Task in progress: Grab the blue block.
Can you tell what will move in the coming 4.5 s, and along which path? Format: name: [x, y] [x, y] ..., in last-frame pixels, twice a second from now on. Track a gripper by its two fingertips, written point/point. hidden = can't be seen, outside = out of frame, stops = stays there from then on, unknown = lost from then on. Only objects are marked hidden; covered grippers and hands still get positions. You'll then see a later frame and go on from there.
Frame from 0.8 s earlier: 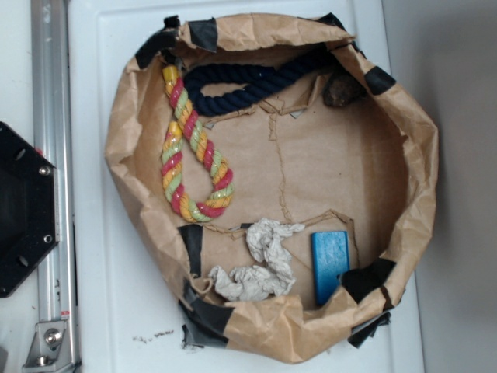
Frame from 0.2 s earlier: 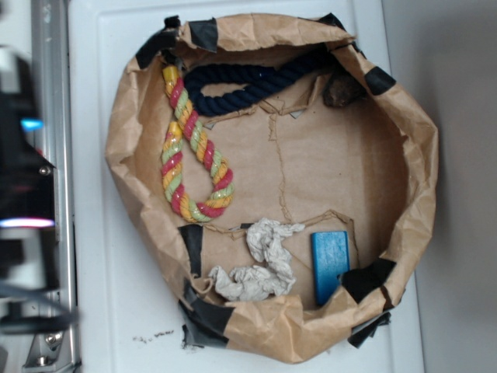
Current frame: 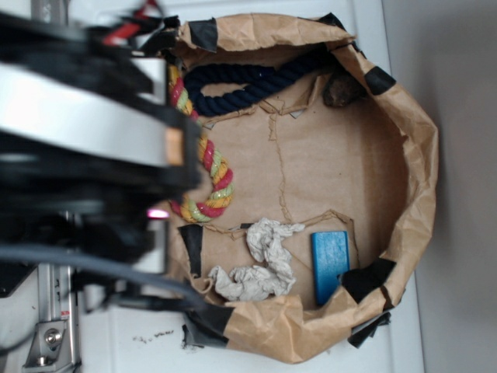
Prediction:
black robot gripper: [144, 105]/[140, 225] [233, 117]/[227, 223] [285, 137]/[276, 231] [280, 169]/[267, 256] [275, 201]/[258, 281] [285, 212]/[269, 289] [304, 209]/[292, 286] [324, 207]/[315, 285] [342, 215]/[334, 289] [347, 238]/[333, 306]

